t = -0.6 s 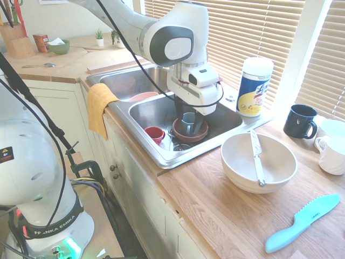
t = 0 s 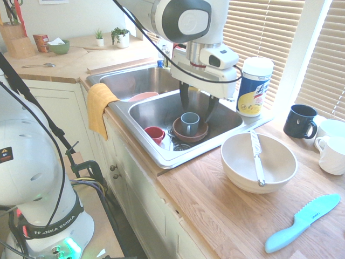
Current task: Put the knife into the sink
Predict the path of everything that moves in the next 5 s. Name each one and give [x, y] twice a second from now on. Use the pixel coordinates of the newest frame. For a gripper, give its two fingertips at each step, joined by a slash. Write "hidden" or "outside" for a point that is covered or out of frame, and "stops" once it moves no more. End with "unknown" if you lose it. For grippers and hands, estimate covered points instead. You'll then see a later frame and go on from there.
silver table knife: [257, 158] [257, 158] [257, 158] [257, 158] [257, 158] [258, 156] [260, 148] [261, 137] [244, 97] [212, 85] [205, 104]
robot gripper: [185, 111]/[205, 122] [213, 130]/[241, 142] [238, 148]/[273, 162] [238, 163]/[272, 178] [241, 166]/[268, 178] [247, 167]/[263, 173] [251, 158]/[262, 162] [253, 146]/[259, 148] [229, 106]/[235, 108] [196, 91]/[200, 94] [191, 109]/[195, 112]

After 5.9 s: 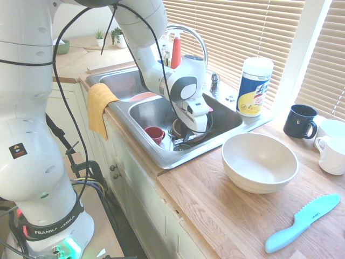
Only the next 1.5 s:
silver table knife: [193, 136] [192, 140] [190, 146] [190, 148]
robot gripper: [182, 140]/[185, 144] [181, 143]/[184, 146] [178, 148]/[181, 151] [176, 146]/[183, 153]

